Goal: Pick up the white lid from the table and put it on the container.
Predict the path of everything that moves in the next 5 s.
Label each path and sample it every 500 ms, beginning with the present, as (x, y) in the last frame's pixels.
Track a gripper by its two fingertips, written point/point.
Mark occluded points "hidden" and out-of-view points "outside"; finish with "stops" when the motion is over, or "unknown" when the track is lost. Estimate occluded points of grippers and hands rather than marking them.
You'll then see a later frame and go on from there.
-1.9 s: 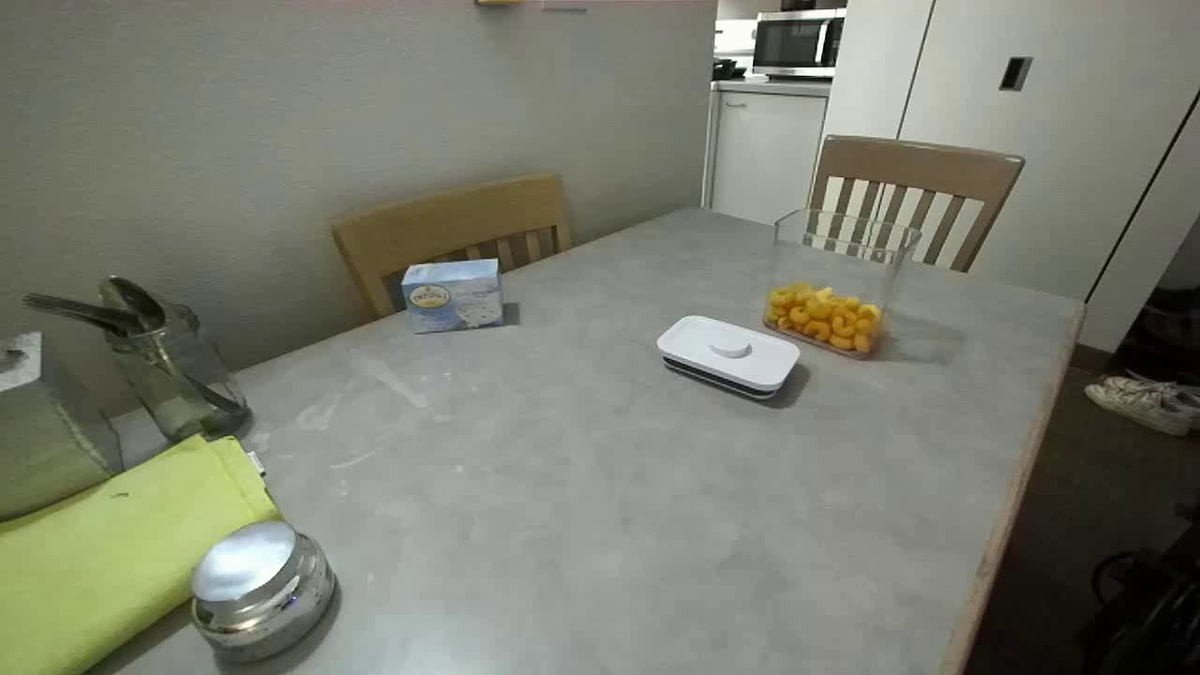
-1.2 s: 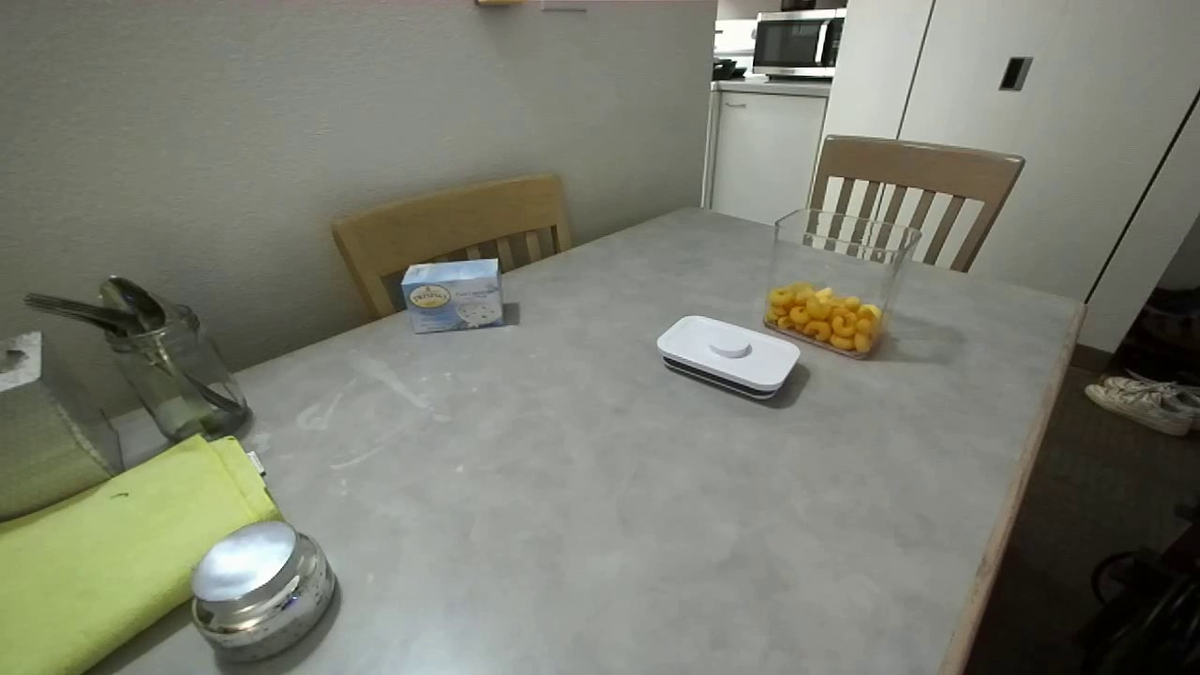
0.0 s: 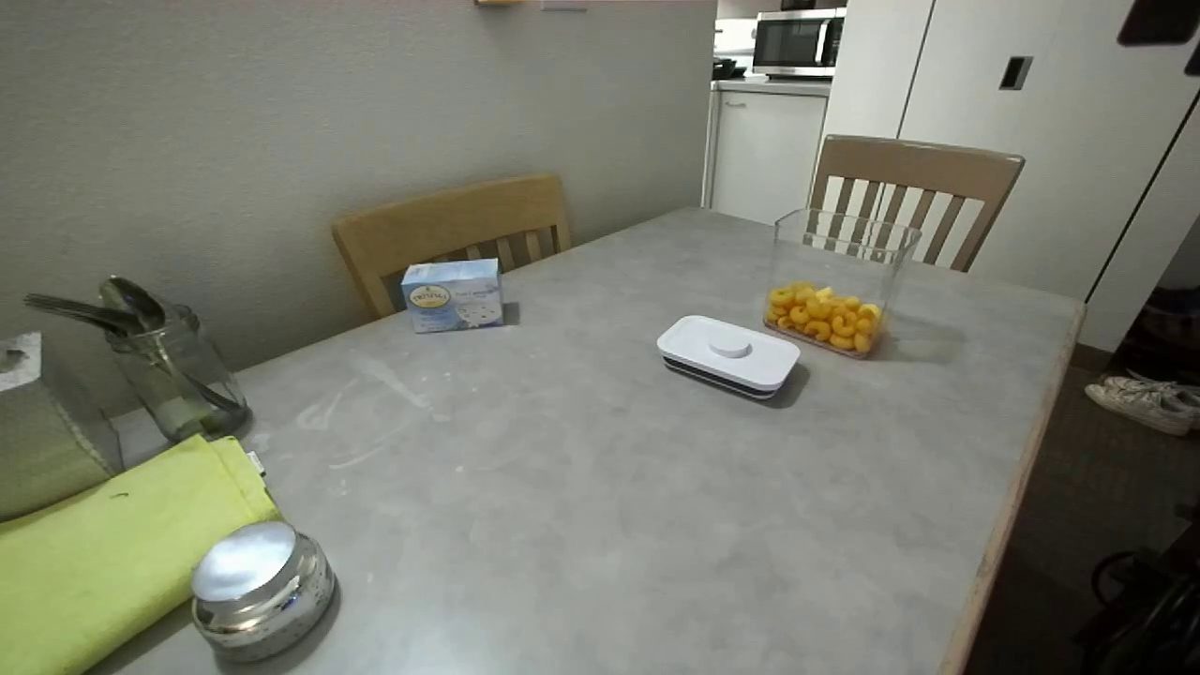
gripper: (1198, 72)/(1145, 44) (1120, 123)/(1076, 97) (1081, 128)/(1032, 104) (982, 176)/(933, 160) (904, 222)/(880, 217) (853, 224)/(827, 225) (845, 231)/(825, 248) (783, 257)/(774, 283) (774, 285)/(769, 317) (766, 301)/(761, 335) (735, 316)/(727, 354)

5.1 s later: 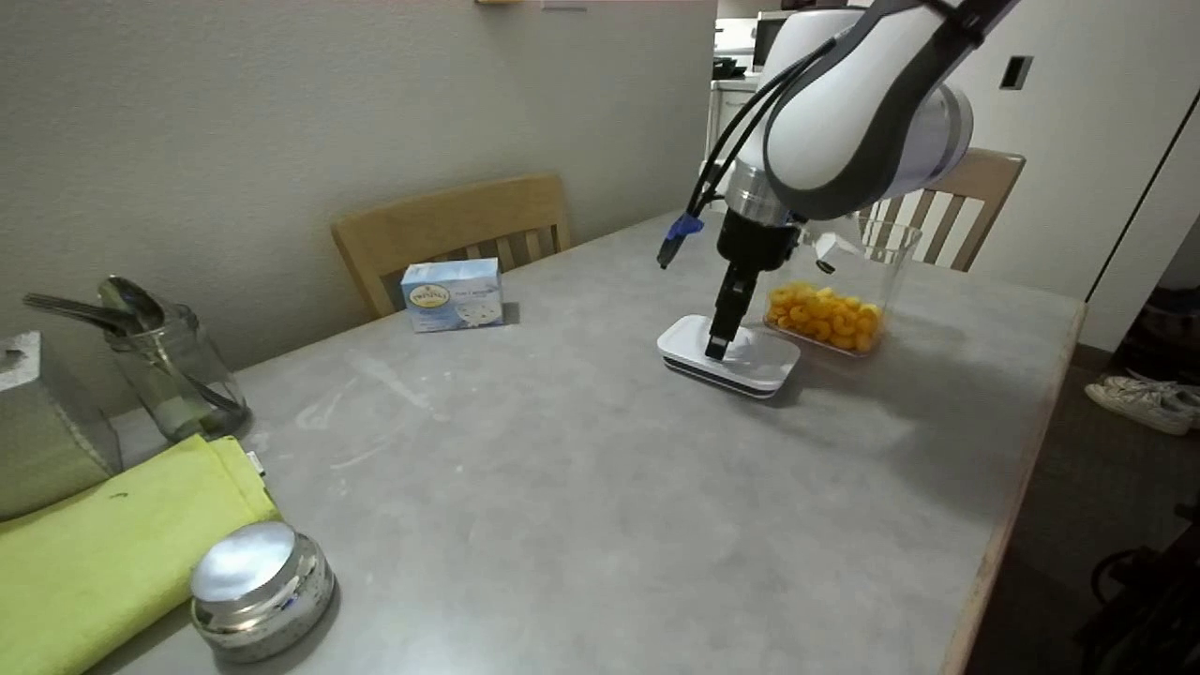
white lid: (727, 356) (724, 356) (724, 356) (724, 356) (724, 356) (724, 356) (724, 357) (721, 356) (714, 351) (699, 310) (702, 258)
gripper: (725, 318)/(715, 355) (709, 316)/(691, 346) (719, 293)/(691, 325) (739, 302)/(706, 333) (753, 312)/(717, 341) (755, 329)/(716, 358) (745, 332)/(708, 358) (730, 336)/(707, 353) (728, 336)/(706, 351) (706, 297)/(686, 312) (702, 231)/(682, 244)

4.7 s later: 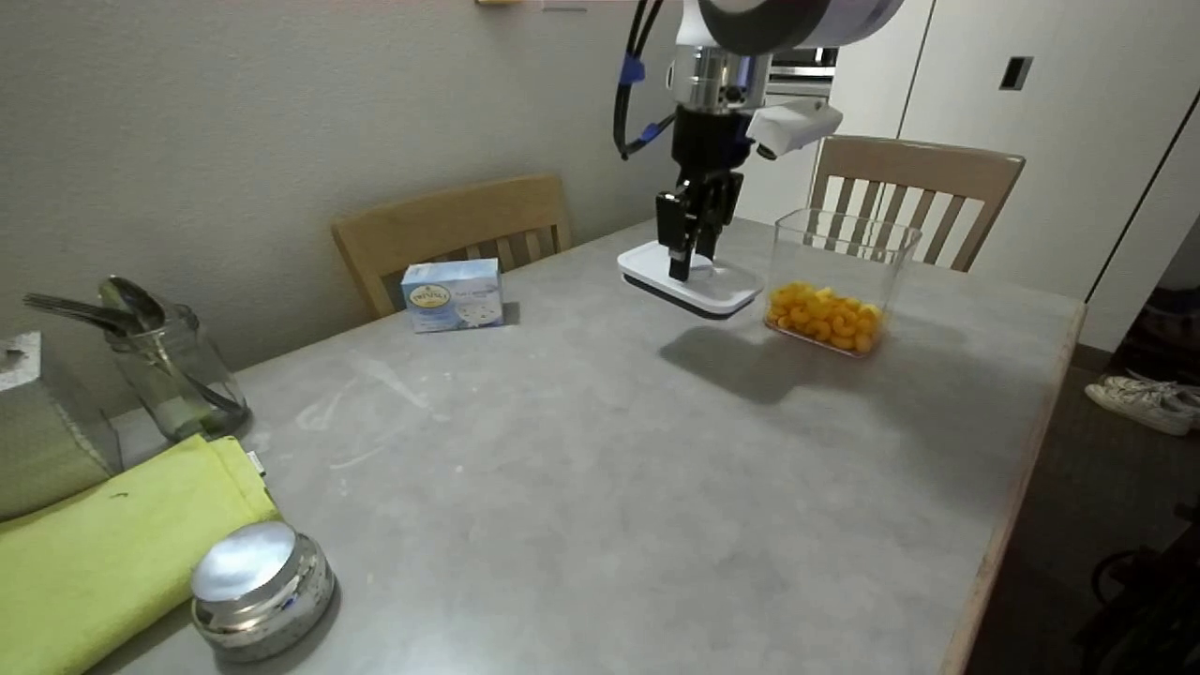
white lid: (690, 279) (713, 239) (736, 198) (769, 176) (819, 192) (850, 205) (845, 207) (844, 207) (842, 215) (841, 221) (851, 226)
gripper: (700, 264)/(679, 277) (704, 208)/(685, 221) (726, 169)/(708, 180) (784, 156)/(766, 165) (845, 172)/(831, 181) (858, 195)/(855, 204) (845, 189)/(838, 202) (853, 194)/(839, 207) (849, 201)/(832, 213) (848, 206)/(831, 217) (871, 215)/(856, 226)

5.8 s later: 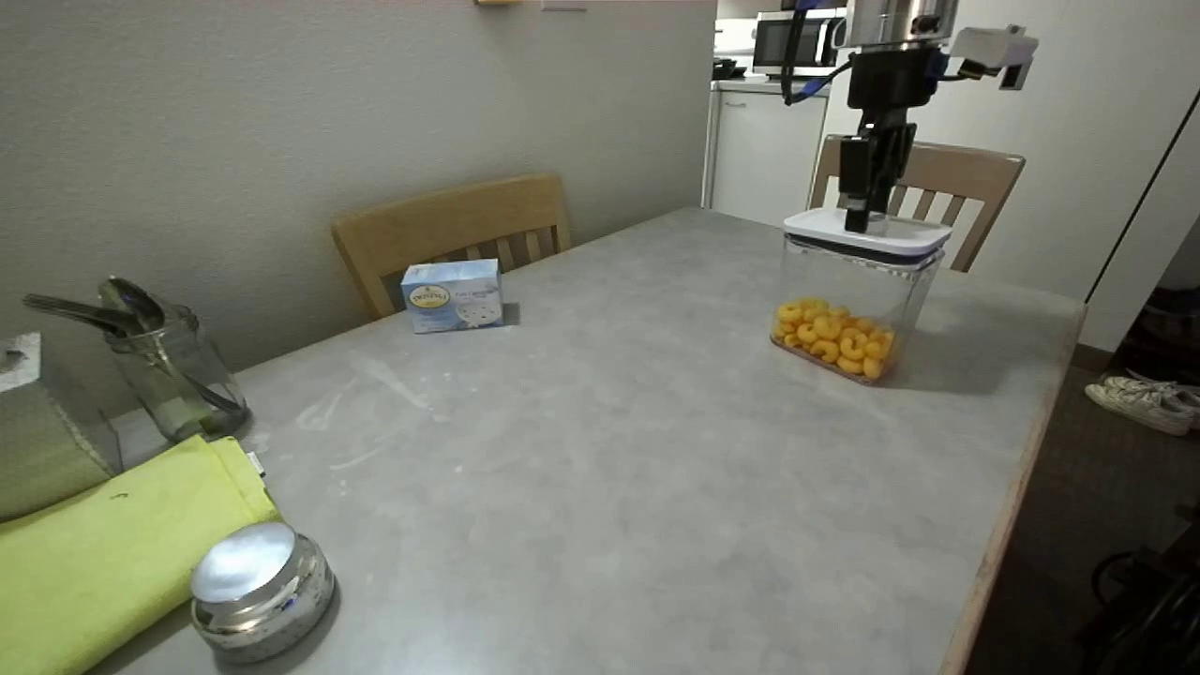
white lid: (866, 234) (851, 240) (846, 242) stops
clear container with yellow snacks: (851, 304) (837, 300) (832, 298) stops
gripper: (871, 219)/(855, 229) (852, 218)/(836, 229) (851, 225)/(836, 237) (856, 212)/(830, 231) (849, 219)/(831, 232) (845, 215)/(830, 227) (848, 184)/(826, 199) (840, 193)/(832, 199) (841, 222)/(840, 222) (840, 228)/(839, 228) (836, 231)/(835, 231)

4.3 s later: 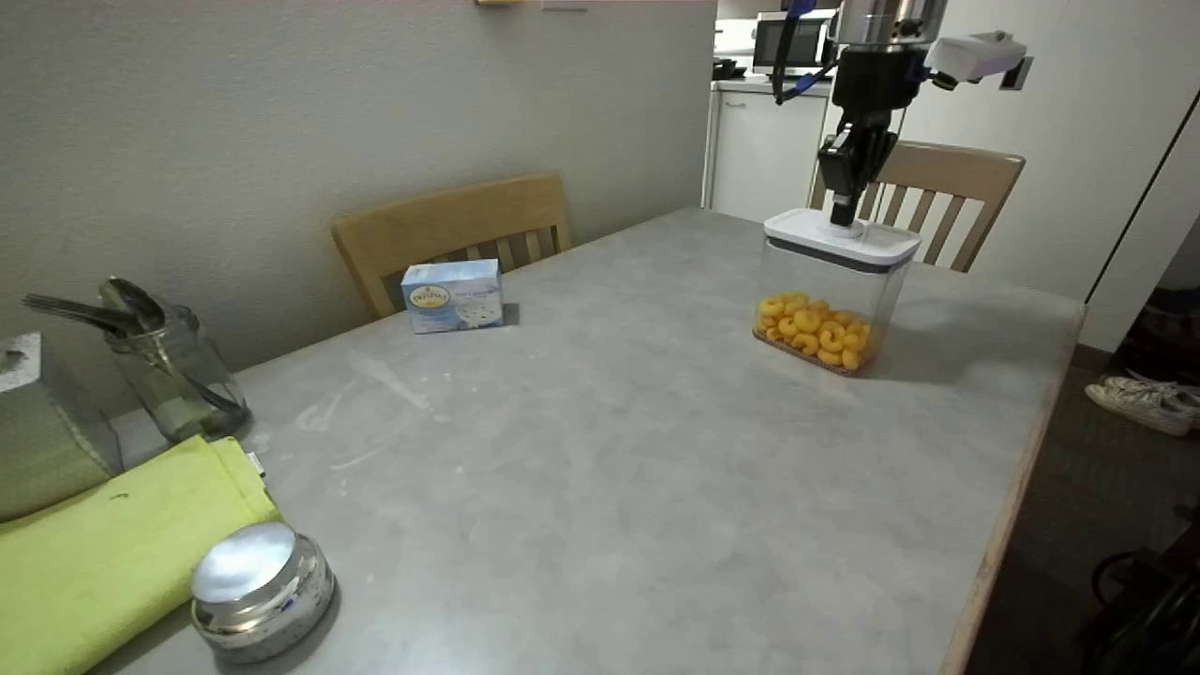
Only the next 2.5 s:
gripper: (840, 222)/(840, 222) (837, 232)/(836, 233) (828, 222)/(827, 222) (817, 191)/(814, 193) (828, 184)/(804, 194) (833, 178)/(795, 193)

